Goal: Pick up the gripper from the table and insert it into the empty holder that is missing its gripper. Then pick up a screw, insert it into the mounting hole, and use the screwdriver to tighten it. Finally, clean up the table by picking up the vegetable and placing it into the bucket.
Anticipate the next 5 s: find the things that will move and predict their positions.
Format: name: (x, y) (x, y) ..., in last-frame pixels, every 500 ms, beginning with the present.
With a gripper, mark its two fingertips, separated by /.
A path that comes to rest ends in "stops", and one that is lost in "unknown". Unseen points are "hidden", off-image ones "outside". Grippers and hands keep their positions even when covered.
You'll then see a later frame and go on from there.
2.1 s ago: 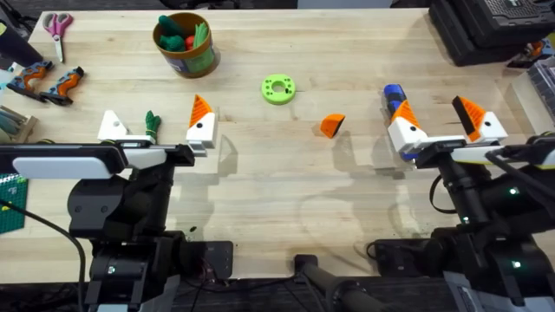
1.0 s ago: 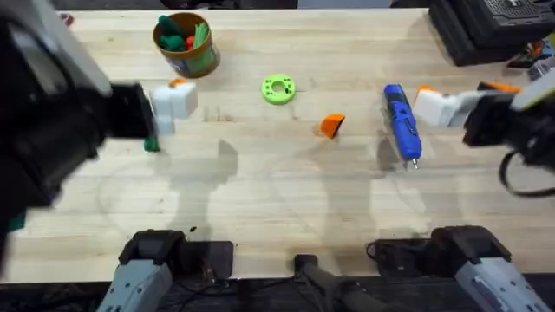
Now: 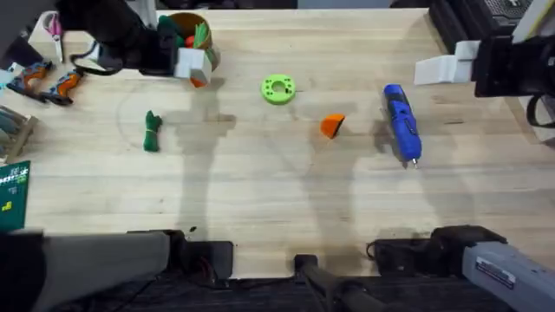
left gripper: (137, 68)/(198, 88) (124, 97)/(184, 119) (129, 118)/(168, 132) (127, 122)/(173, 135) (118, 95)/(182, 106) (113, 52)/(185, 57) (110, 25)/(193, 27) (116, 49)/(210, 54) (138, 81)/(227, 89) (168, 107)/(244, 118) (192, 108)/(263, 139)

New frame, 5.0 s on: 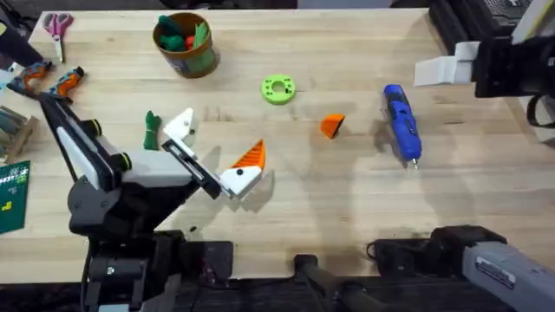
right gripper: (421, 81)/(472, 83) (421, 81)/(472, 83) (421, 81)/(472, 83) (421, 81)/(472, 83) (403, 91)/(451, 87) (365, 111)/(408, 97) (316, 140)/(351, 114) (313, 146)/(345, 115) (315, 144)/(346, 114) (316, 142)/(345, 114) (326, 133)/(338, 122)

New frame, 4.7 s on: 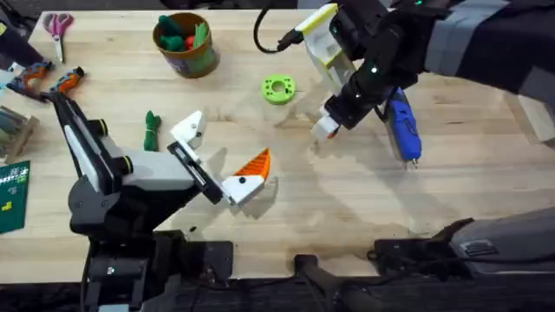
orange gripper fingertip piece: (332, 125) (331, 129) (326, 106) (308, 120) (295, 123) (279, 121) (254, 130) (238, 136) (235, 139) (228, 139) (227, 136)
left gripper: (201, 111)/(269, 147) (201, 111)/(269, 147) (201, 111)/(269, 147) (204, 111)/(271, 152) (207, 112)/(273, 157) (210, 114)/(275, 161) (214, 116)/(277, 165) stops
right gripper: (320, 138)/(341, 119) (330, 129)/(336, 124) (325, 103)/(331, 105) (308, 115)/(314, 121) (298, 117)/(302, 125) (284, 114)/(288, 122) (260, 122)/(265, 130) (244, 127)/(250, 136) (241, 129)/(247, 139) (234, 127)/(240, 138) (232, 125)/(238, 136)

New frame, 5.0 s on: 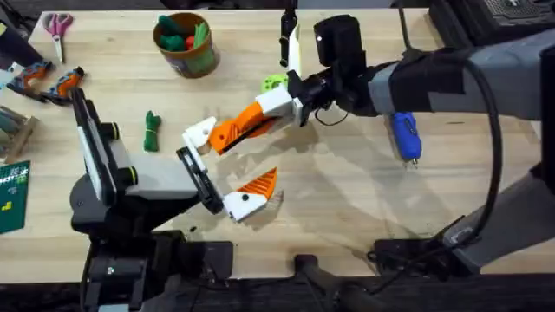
orange gripper fingertip piece: (227, 136) (221, 136) (219, 135) (217, 133) (216, 133) (219, 133) stops
left gripper: (215, 117)/(277, 166) (215, 117)/(277, 166) (225, 118)/(275, 164) (235, 118)/(274, 161) (241, 119)/(273, 159) (245, 123)/(276, 164) (250, 127)/(278, 170) stops
right gripper: (232, 125)/(238, 136) (225, 123)/(232, 135) (220, 120)/(228, 134) (215, 118)/(224, 132) (211, 116)/(221, 131) (212, 117)/(229, 134) (219, 117)/(243, 132) (247, 103)/(275, 109) (275, 90)/(307, 87) (286, 89)/(319, 75) (277, 95)/(304, 76)

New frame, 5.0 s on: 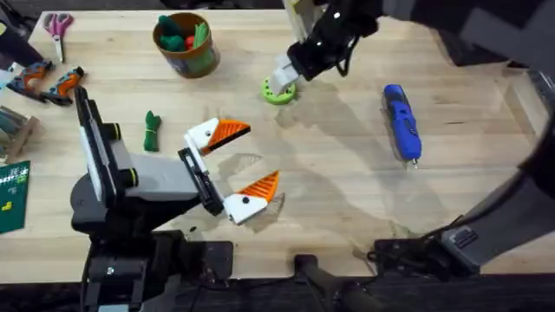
small black screw: (287, 91) hidden hidden hidden hidden hidden hidden hidden (276, 80) (267, 69) hidden
right gripper: (277, 95)/(304, 76) (271, 101)/(297, 83) (272, 100)/(296, 84) (273, 99)/(294, 84) (275, 98)/(293, 85) (277, 98)/(291, 87) (281, 96)/(288, 90) (282, 91)/(286, 88) (275, 80)/(279, 78) (246, 79)/(250, 76) (208, 111)/(212, 108)

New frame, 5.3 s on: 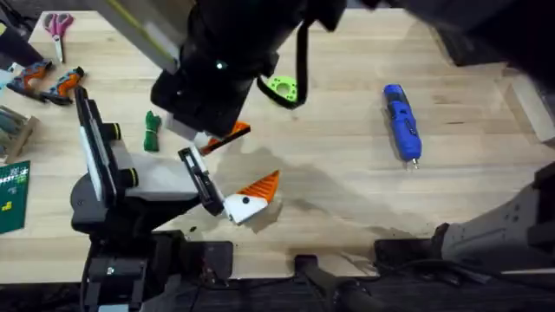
right gripper: (196, 137)/(200, 134) (199, 136)/(204, 134) (203, 136)/(207, 133) (206, 135)/(210, 133) (206, 135)/(210, 133) (206, 135)/(210, 133) (206, 135)/(210, 133) (206, 135)/(211, 133) (202, 139)/(214, 129) (195, 136)/(238, 100) (258, 53)/(295, 29)

